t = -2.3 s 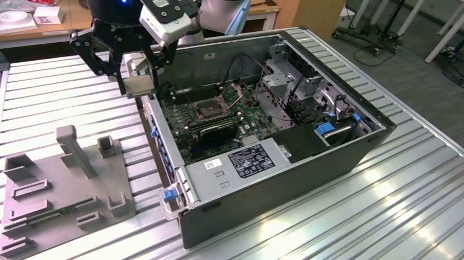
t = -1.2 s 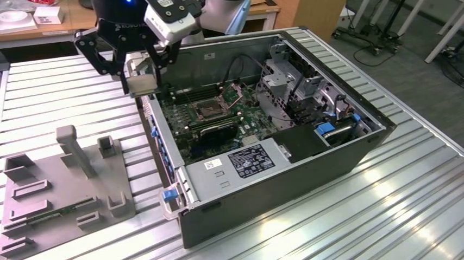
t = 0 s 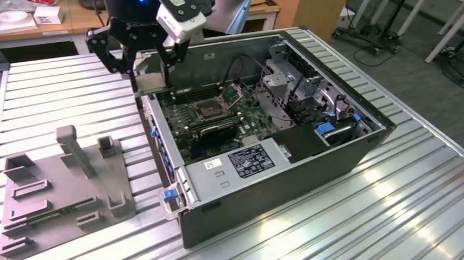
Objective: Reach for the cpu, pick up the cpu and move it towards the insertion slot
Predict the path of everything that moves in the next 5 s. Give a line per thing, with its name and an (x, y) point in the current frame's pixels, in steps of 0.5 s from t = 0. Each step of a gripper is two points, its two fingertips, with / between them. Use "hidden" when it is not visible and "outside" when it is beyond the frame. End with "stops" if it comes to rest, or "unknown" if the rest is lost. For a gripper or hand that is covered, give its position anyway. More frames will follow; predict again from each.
square silver CPU chip: (151, 83) (154, 83) (157, 82) (160, 81) (163, 81) (166, 80) (169, 80) (172, 79) (174, 79) stops
black two-finger gripper: (136, 90)/(167, 83) (139, 90)/(171, 83) (142, 89)/(174, 82) (145, 89)/(177, 81) (148, 88)/(179, 81) (151, 88)/(182, 80) (154, 87)/(184, 80) (157, 86)/(187, 79) (160, 86)/(190, 79) stops

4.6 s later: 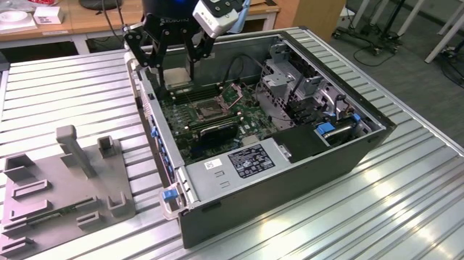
square silver CPU chip: (177, 78) (177, 78) (180, 77) (186, 76) (198, 73) (204, 71) (205, 69) (205, 66) (208, 65) (214, 62) (218, 60)
black two-finger gripper: (162, 85)/(192, 78) (162, 85)/(192, 78) (166, 84)/(196, 77) (173, 83)/(202, 76) (184, 80)/(212, 73) (190, 78)/(218, 71) (192, 76)/(219, 69) (192, 73)/(218, 66) (195, 71)/(222, 65) (201, 69)/(227, 62) (206, 66)/(231, 60)

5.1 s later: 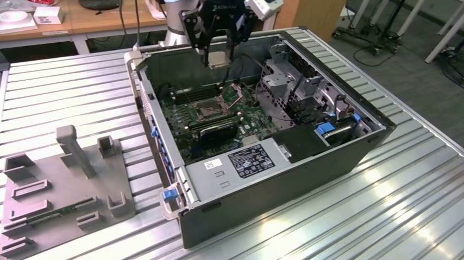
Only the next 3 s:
square silver CPU chip: (219, 59) (219, 56) (219, 52) (219, 49) (216, 47) (214, 45) (212, 43)
black two-finger gripper: (207, 66)/(231, 59) (207, 62)/(231, 56) (207, 58)/(231, 52) (207, 54)/(231, 49) (205, 52)/(228, 47) (202, 50)/(226, 45) (200, 48)/(224, 43)

